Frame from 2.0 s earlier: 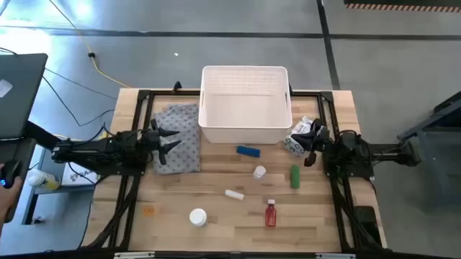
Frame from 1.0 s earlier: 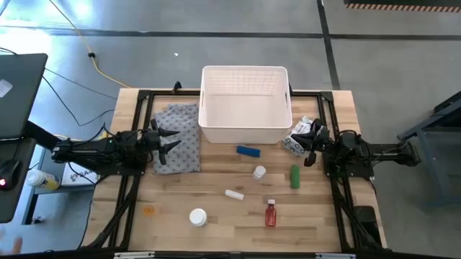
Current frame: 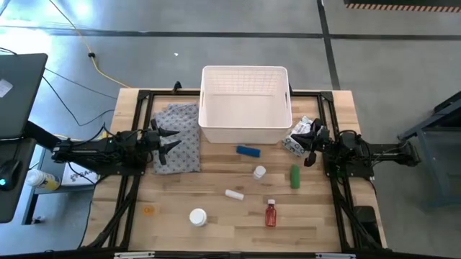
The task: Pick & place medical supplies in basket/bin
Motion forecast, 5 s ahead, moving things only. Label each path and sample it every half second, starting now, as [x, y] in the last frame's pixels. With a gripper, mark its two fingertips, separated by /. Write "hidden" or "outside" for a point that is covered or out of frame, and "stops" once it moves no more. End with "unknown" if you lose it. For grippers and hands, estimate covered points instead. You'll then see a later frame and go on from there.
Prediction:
robot's right gripper: [291, 135]/[291, 135] [291, 135]/[291, 135] [291, 135]/[291, 135] [291, 135]/[291, 135] [291, 138]/[291, 137] [286, 153]/[289, 149] [295, 179]/[301, 176] [291, 180]/[300, 176] [292, 180]/[298, 177] [294, 178]/[296, 177] [269, 155]/[270, 154]

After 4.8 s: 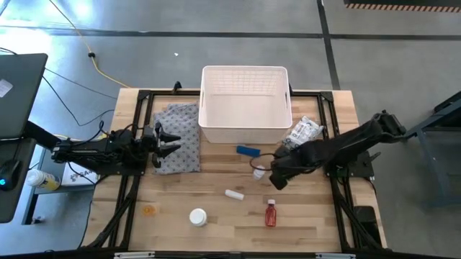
green bandage roll: hidden [259, 127] [257, 105] [254, 90] [252, 98] [254, 106] [255, 109] [257, 110] stops
robot's right gripper: [281, 170]/[283, 169] [259, 132]/[260, 130] [259, 99]/[261, 98] [252, 93]/[253, 91] [254, 103]/[256, 101] [256, 108]/[258, 107] [257, 111]/[259, 110] [258, 111]/[262, 108] [261, 109]/[267, 104] [258, 99]/[264, 93] [249, 129]/[253, 121]

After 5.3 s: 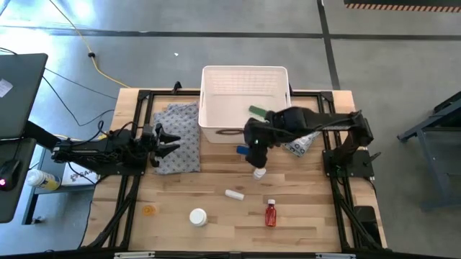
robot's left gripper: [180, 138]/[179, 146] [179, 141]/[176, 150] [179, 144]/[175, 153] [180, 147]/[177, 155] stops
robot's right gripper: [253, 147]/[257, 138] [250, 169]/[254, 159] [255, 182]/[258, 173] [257, 183]/[259, 174] [267, 182]/[269, 174] [259, 175]/[263, 165] [257, 176]/[260, 166] [259, 176]/[262, 167] [258, 178]/[260, 170] [255, 176]/[257, 168] [251, 175]/[254, 166]

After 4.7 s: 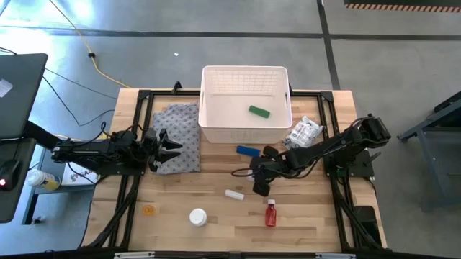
small white bottle: [254, 173] hidden hidden [255, 172] [253, 149] [251, 125] [249, 102] [251, 114] [253, 122] stops
robot's right gripper: [252, 177]/[255, 168] [251, 175]/[254, 165] [254, 177]/[257, 167] [253, 175]/[255, 168] [237, 157]/[239, 148] [241, 109]/[245, 102] [247, 103]/[251, 98] [249, 120]/[253, 115] [251, 127]/[254, 122] [250, 127]/[254, 120] [246, 116]/[251, 108]

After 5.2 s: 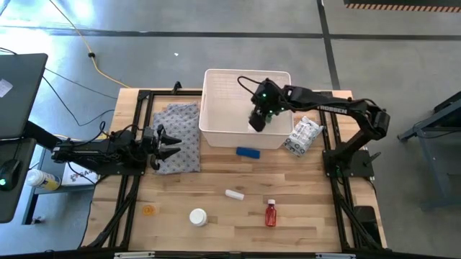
pill bottle with wide white cap: [198, 217] [198, 217] [198, 217] [198, 217] [198, 217] [198, 217] [198, 217] [198, 217] [199, 217] [199, 216] [207, 207]
robot's left gripper: [181, 141]/[180, 150] [182, 144]/[179, 153] [180, 146]/[177, 155] [178, 146]/[174, 155] [196, 160]/[194, 170] [199, 203]/[194, 215] [202, 211]/[196, 227] [202, 207]/[195, 228] [201, 208]/[196, 224] [201, 207]/[197, 222] [204, 207]/[201, 223]
robot's right gripper: [250, 118]/[255, 110] [248, 113]/[254, 104] [254, 154]/[259, 143] [251, 190]/[256, 177] [249, 193]/[254, 181] [254, 204]/[259, 192] [252, 208]/[255, 196] stops

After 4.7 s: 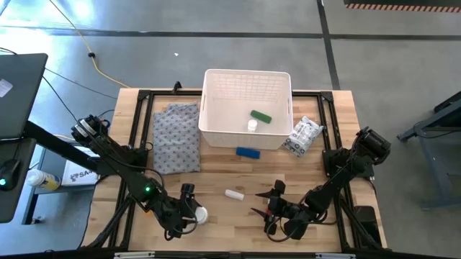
pill bottle with wide white cap: [200, 216] [212, 201] [220, 176] [221, 135] [222, 94] [220, 89] [222, 90] [221, 94] [221, 101] stops
robot's left gripper: [201, 207]/[197, 222] [210, 204]/[206, 220] [226, 162]/[224, 179] [233, 103]/[235, 119] [220, 81]/[223, 93] [217, 78]/[221, 88] [218, 79]/[222, 88] [218, 82]/[224, 91] [217, 87]/[224, 96] [215, 84]/[223, 94] [221, 84]/[224, 90]

